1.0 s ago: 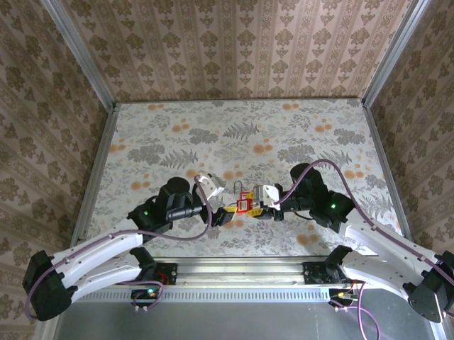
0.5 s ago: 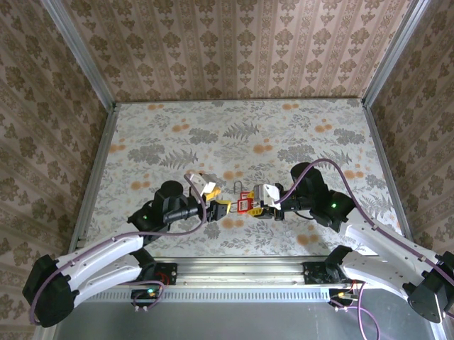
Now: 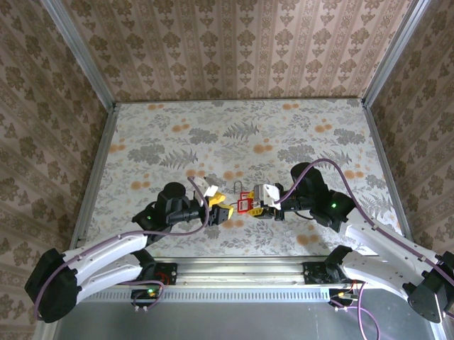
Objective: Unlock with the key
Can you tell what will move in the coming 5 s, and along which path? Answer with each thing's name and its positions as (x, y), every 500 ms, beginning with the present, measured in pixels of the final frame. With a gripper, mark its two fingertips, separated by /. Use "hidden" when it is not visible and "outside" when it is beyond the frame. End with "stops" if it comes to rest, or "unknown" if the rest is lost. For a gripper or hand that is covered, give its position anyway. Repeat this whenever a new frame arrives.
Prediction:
red padlock with key: (242, 206) (243, 205) (244, 204) (252, 196) (264, 183) (268, 181) (270, 183) (271, 186) (270, 189) stops
robot's left gripper: (225, 198)/(233, 208) (226, 202)/(233, 209) (215, 193)/(227, 204) (207, 183)/(223, 197) (206, 182)/(223, 197) (206, 184)/(223, 199) (207, 185)/(224, 200) (209, 186)/(226, 201) (207, 183)/(225, 199) (206, 183)/(224, 199) (200, 185)/(218, 202)
robot's right gripper: (248, 210)/(248, 201) (249, 212)/(249, 202) (249, 208)/(249, 199) (254, 195)/(258, 188) (268, 180)/(274, 176) (266, 182)/(272, 180) (273, 184)/(280, 182) (272, 188)/(279, 186) (269, 188)/(284, 184) (268, 189)/(287, 184) (267, 189)/(283, 186)

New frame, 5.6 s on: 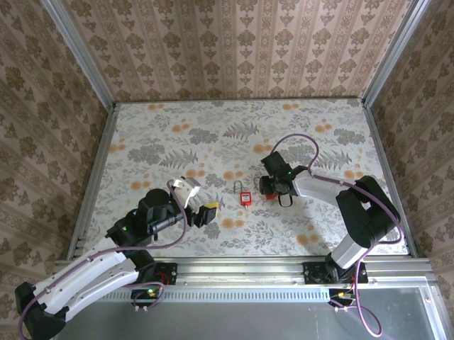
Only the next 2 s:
robot's left gripper: (197, 187)/(216, 203) (196, 186)/(215, 203) (142, 164)/(171, 165) (138, 174)/(163, 175) (135, 156)/(160, 156)
robot's right gripper: (265, 187)/(275, 186) (270, 185)/(284, 188) (291, 166)/(318, 164) (311, 169)/(337, 170) (308, 151)/(333, 153)

